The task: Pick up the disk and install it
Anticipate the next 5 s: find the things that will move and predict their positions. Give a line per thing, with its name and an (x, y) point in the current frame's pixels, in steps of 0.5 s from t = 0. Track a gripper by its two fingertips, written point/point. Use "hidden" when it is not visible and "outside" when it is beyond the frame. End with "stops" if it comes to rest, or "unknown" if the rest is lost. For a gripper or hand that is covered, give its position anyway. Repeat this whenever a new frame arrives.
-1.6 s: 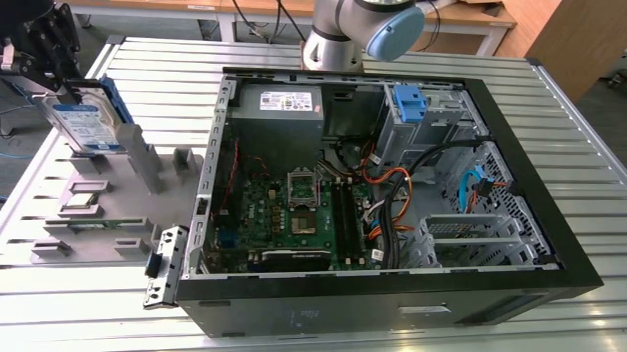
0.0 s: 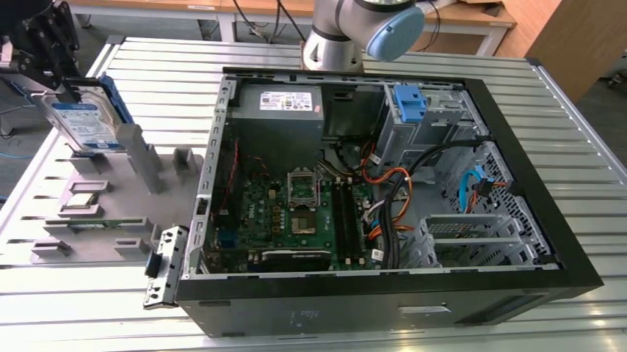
hard disk in blue caddy: (89, 121) (88, 120) (88, 119) (87, 117) (86, 116) (86, 115) (85, 114) stops

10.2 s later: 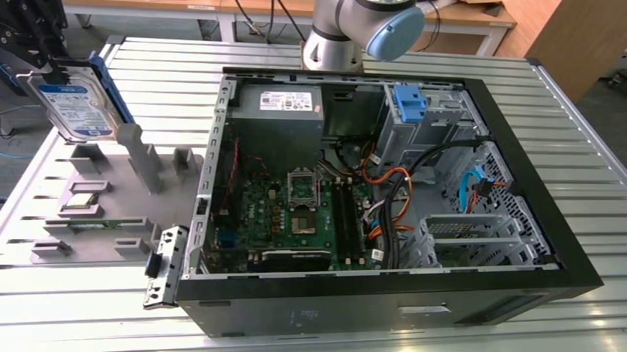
hard disk in blue caddy: (78, 101) (78, 100) (77, 98) (75, 96) (74, 94) (73, 92) (72, 90) (71, 87) (69, 85) (68, 83) (66, 81)
gripper: (67, 78)/(60, 91) (67, 77)/(60, 91) (66, 76)/(59, 89) (64, 73)/(57, 86) (63, 71)/(56, 84) (63, 70)/(55, 83) (61, 68)/(53, 81) (59, 65)/(51, 78) (57, 61)/(49, 74) (54, 57)/(46, 70) (53, 54)/(44, 68)

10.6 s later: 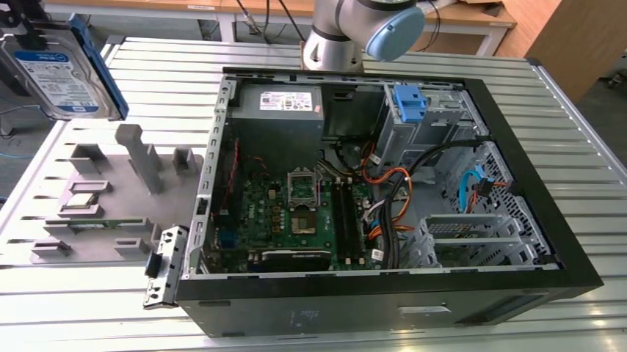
hard disk in blue caddy: (60, 68) (59, 68) (59, 67) (58, 66) (58, 65) (57, 63) (55, 60) (53, 57) (51, 54) (49, 51) (48, 49)
gripper: (46, 45)/(38, 58) (46, 44)/(37, 57) (46, 44)/(37, 57) (45, 43)/(36, 56) (44, 40)/(35, 54) (42, 38)/(34, 51) (40, 35)/(32, 48) (38, 31)/(29, 44) (35, 27)/(26, 40) (33, 23)/(24, 37) (32, 22)/(22, 35)

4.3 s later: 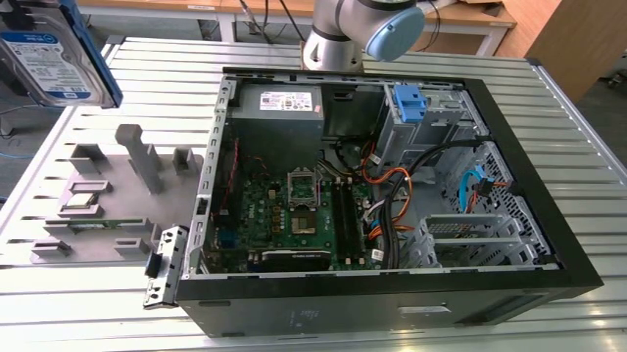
hard disk in blue caddy: (50, 52) (48, 49) (48, 49) (48, 48) (46, 45) (45, 42) (43, 38) (42, 35) (40, 32) (39, 29) (37, 25)
gripper: (34, 25)/(25, 38) (32, 22)/(23, 35) (32, 21)/(22, 34) (32, 21)/(22, 34) (30, 18)/(20, 31) (27, 14)/(17, 27) (24, 9)/(14, 22) (20, 3)/(10, 16) outside/(7, 11) outside/(3, 7) outside/(3, 5)

